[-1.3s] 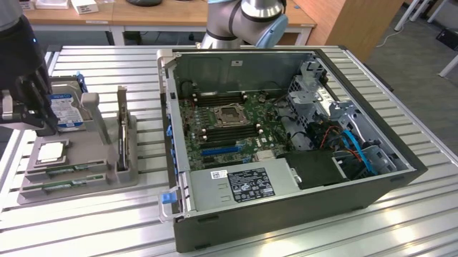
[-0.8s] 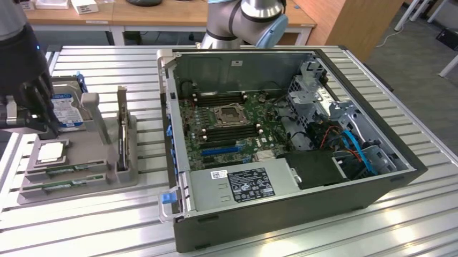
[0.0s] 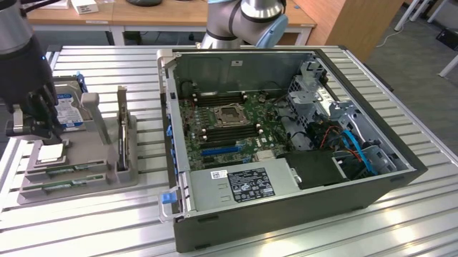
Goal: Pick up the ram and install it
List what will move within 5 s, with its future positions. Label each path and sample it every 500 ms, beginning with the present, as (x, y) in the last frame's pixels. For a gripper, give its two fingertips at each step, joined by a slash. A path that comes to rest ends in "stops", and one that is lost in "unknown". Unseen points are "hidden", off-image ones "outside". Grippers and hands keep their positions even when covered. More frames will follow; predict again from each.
robot gripper: (39, 143)/(43, 137) (41, 147)/(45, 141) (44, 150)/(48, 145) (46, 154)/(50, 148) (49, 157)/(52, 152) (51, 160)/(54, 154) (52, 163)/(55, 157) (54, 166)/(57, 160) (56, 168)/(59, 163) (56, 171)/(59, 165) (56, 174)/(58, 169)

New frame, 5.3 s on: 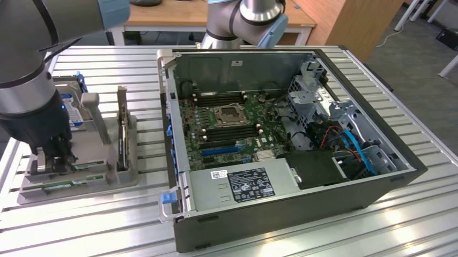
robot gripper: (55, 176)/(58, 171) (56, 179)/(59, 173) (57, 181)/(60, 175) (58, 183)/(61, 178) (59, 184)/(62, 179) (60, 185)/(62, 180) (61, 186)/(63, 181) (62, 186)/(65, 181) (64, 186)/(66, 181) stops

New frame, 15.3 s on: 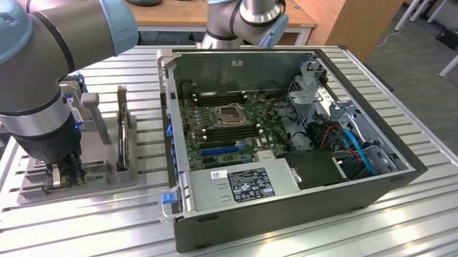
green RAM stick: (64, 183) (64, 183) (64, 183) (64, 183) (63, 183) (62, 182) (61, 181) (60, 179) (57, 176) (54, 172) (51, 167)
robot gripper: (66, 184)/(67, 182) (66, 184)/(67, 182) (66, 184)/(67, 182) (66, 184)/(67, 182) (66, 184)/(66, 182) (65, 182)/(65, 180) (64, 181)/(64, 179) (62, 179)/(63, 177) (60, 176)/(60, 173) (56, 171)/(57, 169) (53, 166)/(53, 164)

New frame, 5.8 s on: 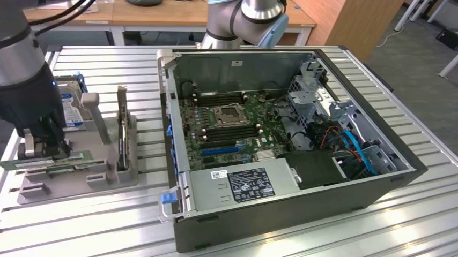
green RAM stick: (45, 161) (40, 153) (34, 146) (29, 139) (24, 131) (20, 126) (16, 120) (13, 114) (19, 113) (27, 112) (35, 112)
robot gripper: (47, 159)/(48, 157) (42, 152)/(43, 149) (37, 144)/(38, 142) (32, 136)/(32, 134) (26, 128)/(27, 126) (23, 122)/(23, 120) (19, 116)/(20, 114) (15, 110)/(16, 108) (21, 109)/(22, 107) (29, 108)/(30, 106) (38, 108)/(39, 106)

